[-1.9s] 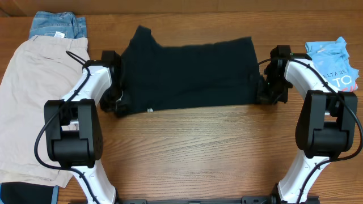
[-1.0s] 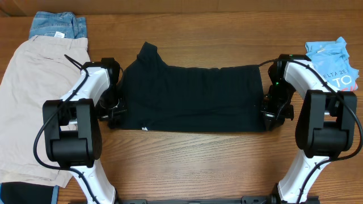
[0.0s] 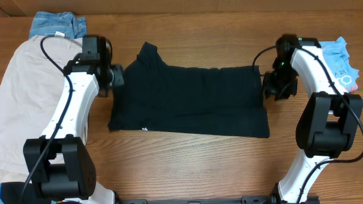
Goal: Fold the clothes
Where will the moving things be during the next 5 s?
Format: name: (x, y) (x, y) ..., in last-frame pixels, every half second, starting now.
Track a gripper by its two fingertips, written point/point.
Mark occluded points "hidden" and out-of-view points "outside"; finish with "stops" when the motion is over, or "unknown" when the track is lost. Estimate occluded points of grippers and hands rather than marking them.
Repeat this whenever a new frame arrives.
black t-shirt: (186, 97) (186, 97) (186, 97) (186, 97) (186, 97) (186, 97) (186, 97) (186, 97) (187, 98) (188, 103) (188, 107)
robot's left gripper: (106, 82)/(121, 78) (121, 53)/(137, 51) (132, 58)/(141, 56) (137, 59)/(139, 58) (141, 62)/(141, 62) (136, 60)/(136, 60) (136, 62)/(136, 62) (135, 63)/(135, 63) (129, 52)/(129, 52) (126, 70)/(126, 70) (125, 83)/(125, 83)
robot's right gripper: (267, 99)/(274, 100) (248, 79)/(272, 87) (248, 78)/(270, 85) (248, 78)/(270, 85) (250, 58)/(269, 62) (249, 64)/(265, 67) (250, 68)/(258, 70) (254, 70)/(254, 70) (258, 68)/(258, 68) (265, 80)/(265, 80) (268, 89)/(270, 89)

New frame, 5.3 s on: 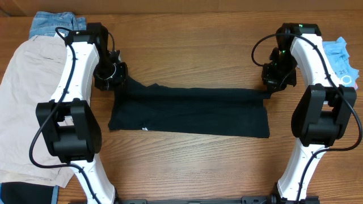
robot's left gripper: (124, 89)/(124, 89) (116, 94)/(116, 94) (116, 97)/(116, 97) (117, 101)/(117, 101) (118, 106)/(118, 106) (120, 118)/(124, 118) (121, 107)/(125, 106) (122, 103)/(127, 102) (123, 103)/(127, 102) (124, 95)/(126, 94) (123, 96)/(126, 95)
robot's right gripper: (268, 93)/(270, 93) (268, 97)/(269, 98) (266, 103)/(270, 104) (265, 103)/(271, 104) (265, 102)/(271, 103) (261, 101)/(274, 103) (255, 100)/(270, 103) (256, 114)/(270, 119) (256, 114)/(257, 114) (272, 96)/(273, 96) (254, 87)/(255, 87)

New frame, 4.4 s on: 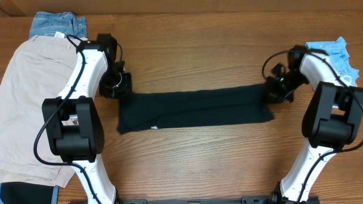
black t-shirt: (195, 108) (194, 107) (192, 106) (192, 105) (192, 105) (188, 105) (168, 103) (148, 101) (140, 101) (149, 103) (151, 103)
robot's left gripper: (124, 98)/(126, 97) (123, 95)/(126, 95) (123, 97)/(126, 96) (123, 98)/(126, 97) (124, 100)/(134, 97) (143, 108)/(153, 106) (143, 115)/(143, 115) (91, 86)/(92, 86) (132, 85)/(132, 85) (149, 87)/(150, 87) (153, 89)/(162, 88)
robot's right gripper: (264, 101)/(265, 101) (266, 86)/(267, 86) (216, 93)/(219, 93) (205, 100)/(216, 97) (224, 92)/(236, 91) (239, 88)/(252, 88) (239, 88)/(252, 87) (251, 86)/(265, 87) stops

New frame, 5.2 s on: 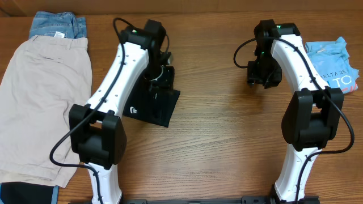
black t-shirt: (151, 103) (150, 101) (150, 101) (150, 101) (150, 101) (164, 102) (170, 103) (170, 103) (170, 103) (160, 92) (154, 86)
robot's left gripper: (161, 92)/(171, 92) (130, 90)/(140, 89) (122, 90)/(132, 88) (122, 97)/(134, 94) (122, 97)/(134, 95) (122, 97)/(134, 94) (129, 107)/(142, 103) (147, 101)/(151, 100) (154, 103)/(162, 100) (147, 95)/(157, 93) (124, 75)/(138, 72)
robot's right gripper: (252, 88)/(265, 88) (232, 85)/(244, 86) (166, 89)/(177, 86) (156, 87)/(169, 83) (166, 94)/(166, 94) (185, 99)/(192, 97) (191, 100)/(200, 98) (203, 82)/(215, 80) (207, 81)/(219, 79) (201, 76)/(218, 70) (192, 70)/(212, 62)

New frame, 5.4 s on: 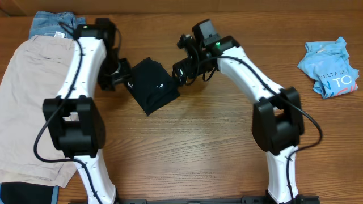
black t-shirt: (152, 86) (152, 86) (147, 86) (196, 58) (266, 47) (323, 39) (326, 51) (331, 64) (333, 68) stops
robot's left gripper: (115, 90)/(130, 84) (105, 91)/(120, 84) (105, 91)/(120, 84) (105, 90)/(120, 84) (105, 90)/(120, 84) (106, 90)/(121, 83) (106, 90)/(121, 84) (106, 91)/(121, 85) (106, 91)/(121, 85) (105, 90)/(123, 83) (112, 79)/(137, 72)
robot's right gripper: (174, 78)/(193, 68) (169, 90)/(182, 85) (165, 98)/(167, 97) (214, 66)/(214, 66) (290, 37)/(290, 37) (333, 35)/(334, 36) (328, 60)/(330, 61) (346, 76)/(354, 81) (334, 67)/(357, 84) (321, 56)/(336, 70) (236, 47)/(259, 49)

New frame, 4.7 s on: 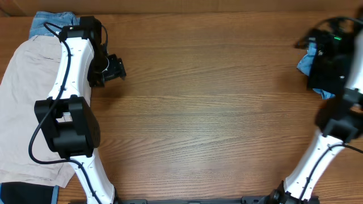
robot's left gripper: (104, 85)/(124, 78) (114, 80)/(140, 74) (115, 100)/(142, 94) (121, 114)/(149, 111) (103, 118)/(137, 115) (79, 129)/(115, 122) (79, 136)/(115, 129) stops
robot's right gripper: (290, 47)/(309, 60) (221, 52)/(243, 50) (228, 62)/(255, 62) (245, 89)/(276, 90) (265, 101)/(299, 101) (270, 123)/(305, 124) (273, 127)/(308, 128) (267, 126)/(300, 124) (254, 118)/(285, 113) stops

